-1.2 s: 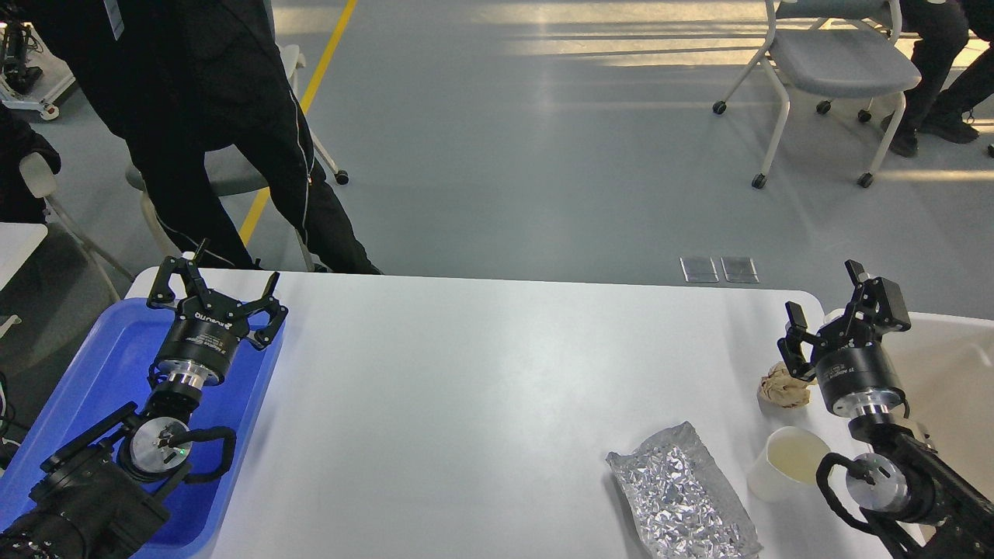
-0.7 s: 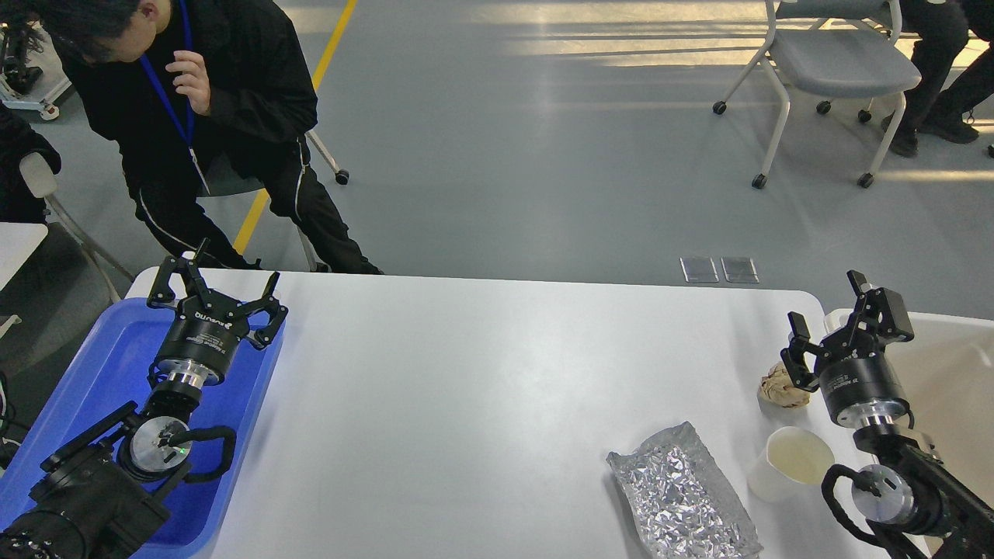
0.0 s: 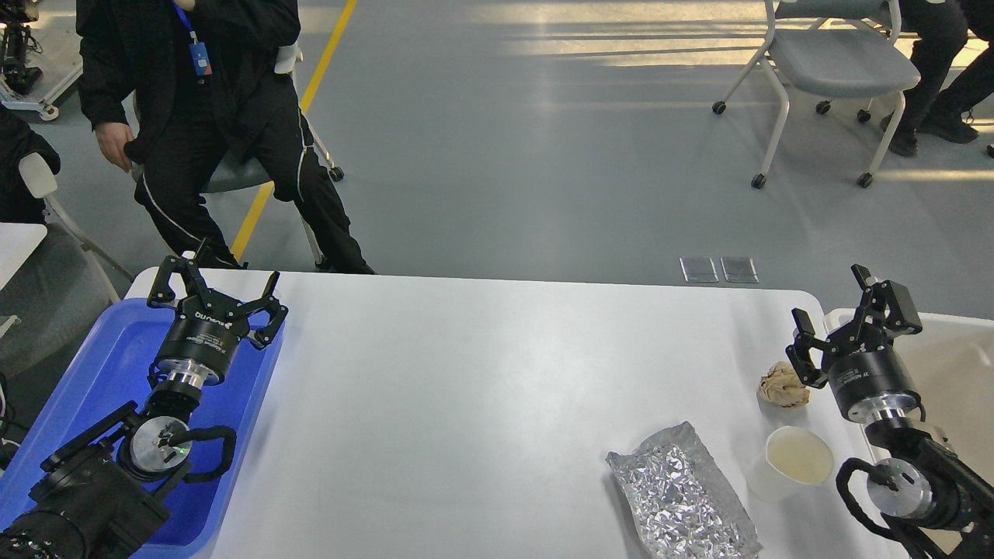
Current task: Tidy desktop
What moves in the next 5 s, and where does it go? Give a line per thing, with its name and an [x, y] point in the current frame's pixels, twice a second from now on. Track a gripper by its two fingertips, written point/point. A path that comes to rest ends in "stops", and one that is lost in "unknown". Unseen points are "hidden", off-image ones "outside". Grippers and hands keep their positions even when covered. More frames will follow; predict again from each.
white paper cup: [789, 463] [789, 463] [789, 463] [789, 463] [789, 463] [789, 463] [789, 463] [789, 463] [791, 457] [792, 450] [798, 439]
robot's right gripper: [869, 266]/[812, 304] [876, 263]/[819, 302] [868, 267]/[813, 307] [859, 253]/[809, 302] [813, 248]/[801, 304] [793, 319]/[830, 348] [798, 413]/[850, 416] [799, 439]/[852, 440] [793, 446]/[824, 447] [798, 451]/[798, 451] [800, 428]/[800, 428]

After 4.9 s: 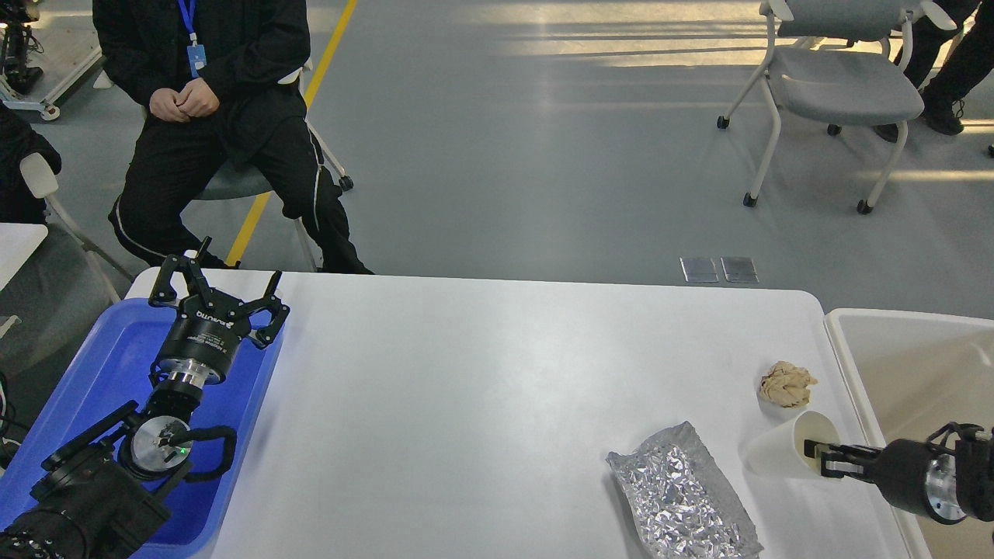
white paper cup: [794, 446] [819, 409] [856, 350] [895, 300] [947, 292] hidden hidden [986, 427] hidden hidden hidden
robot's right gripper: [797, 435]/[797, 435] [822, 397]/[822, 397] [856, 329]/[856, 329] [889, 277]/[889, 277] [988, 278]/[988, 278] outside outside outside outside outside [984, 276]/[953, 334]

